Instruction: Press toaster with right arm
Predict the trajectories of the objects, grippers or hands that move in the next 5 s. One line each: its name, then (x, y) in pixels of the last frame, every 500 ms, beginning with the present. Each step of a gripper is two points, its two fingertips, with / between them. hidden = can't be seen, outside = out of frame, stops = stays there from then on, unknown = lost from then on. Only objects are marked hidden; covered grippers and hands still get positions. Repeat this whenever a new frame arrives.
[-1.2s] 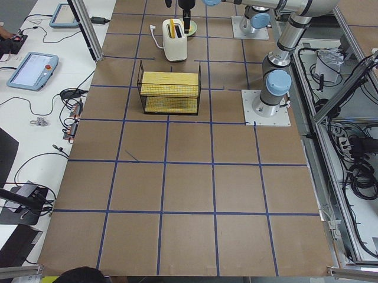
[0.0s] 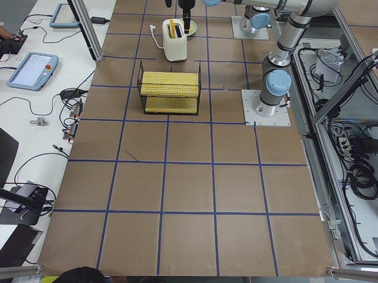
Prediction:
left gripper: (168, 7)/(169, 7) (168, 7)/(169, 7) (168, 7)/(169, 7) (168, 7)/(169, 7) (168, 7)/(169, 7) (168, 8)/(170, 8) (169, 13)/(170, 13) (170, 17)/(171, 17) (171, 22)/(172, 22) (170, 25)/(171, 25) (170, 28)/(171, 28)

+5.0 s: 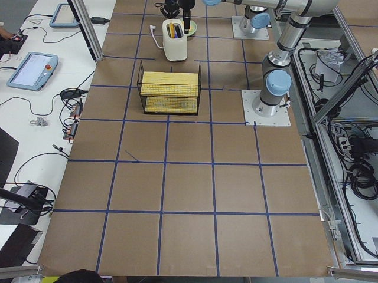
left gripper: (170, 28)/(171, 28) (170, 29)/(171, 29) (170, 30)/(171, 30) (170, 31)/(171, 31) (169, 29)/(170, 29) (168, 26)/(169, 26) (168, 20)/(169, 20) (168, 7)/(169, 7) stops

